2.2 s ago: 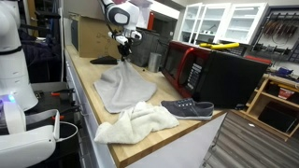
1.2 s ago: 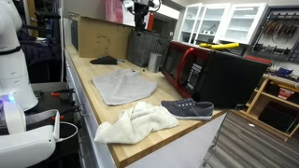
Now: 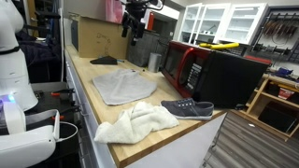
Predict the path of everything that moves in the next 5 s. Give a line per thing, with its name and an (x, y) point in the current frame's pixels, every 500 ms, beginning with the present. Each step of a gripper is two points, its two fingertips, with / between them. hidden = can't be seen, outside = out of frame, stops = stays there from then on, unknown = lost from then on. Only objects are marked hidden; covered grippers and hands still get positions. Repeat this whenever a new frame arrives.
grey towel: (124, 86) (124, 86) (124, 86) (124, 86) (124, 86) (124, 86) (125, 85) (127, 86) (128, 92) stops
gripper: (133, 45)/(125, 38) (134, 56)/(124, 49) (136, 70)/(128, 62) (124, 93)/(118, 81) (118, 104)/(114, 91) (114, 103)/(113, 96) (120, 91)/(120, 91) (130, 90)/(130, 89) (142, 91)/(139, 88) (143, 74)/(137, 67) (131, 65)/(123, 57)

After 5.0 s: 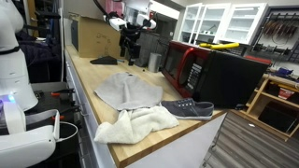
gripper: (131, 65)/(123, 57) (131, 65)/(123, 57) (128, 68)/(120, 61) (119, 74)/(112, 70) (118, 71)/(110, 67) (118, 71)/(111, 68) (117, 73)/(109, 70) (111, 76)/(102, 72) (110, 80)/(101, 76) (109, 83)/(103, 80) (106, 82)/(106, 81)

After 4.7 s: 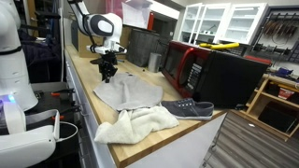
grey towel: (128, 92) (126, 92) (116, 86) (105, 80) stops
gripper: (108, 82)/(104, 81) (105, 81)/(105, 80) (96, 71)/(96, 71) (96, 65)/(93, 63) (112, 63)/(105, 58) (120, 69)/(112, 62) (129, 72)/(120, 67) (141, 79)/(131, 74) (144, 82)/(134, 77) (143, 83)/(133, 78) (144, 85)/(133, 80)

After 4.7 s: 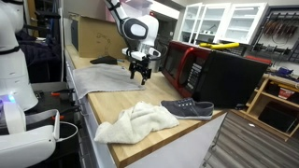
grey towel: (105, 79) (106, 80) (108, 82) (111, 83) (117, 84) (123, 85) stops
gripper: (143, 84)/(132, 79) (143, 87)/(133, 82) (142, 91)/(137, 88) (147, 84)/(146, 84) (157, 73)/(156, 73) (165, 67)/(159, 68) (161, 60)/(150, 61) (146, 69)/(137, 65) (140, 73)/(130, 69) (135, 73)/(130, 71) (132, 74)/(132, 74)

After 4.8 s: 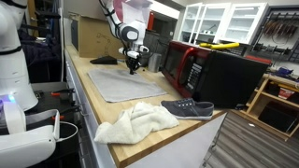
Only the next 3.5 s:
gripper: (133, 74)/(131, 74) (132, 74)/(132, 74) (131, 72)/(131, 72) (135, 68)/(131, 67) (134, 66)/(126, 61) (123, 62)/(118, 56) (119, 51)/(116, 46) (112, 41)/(109, 36)

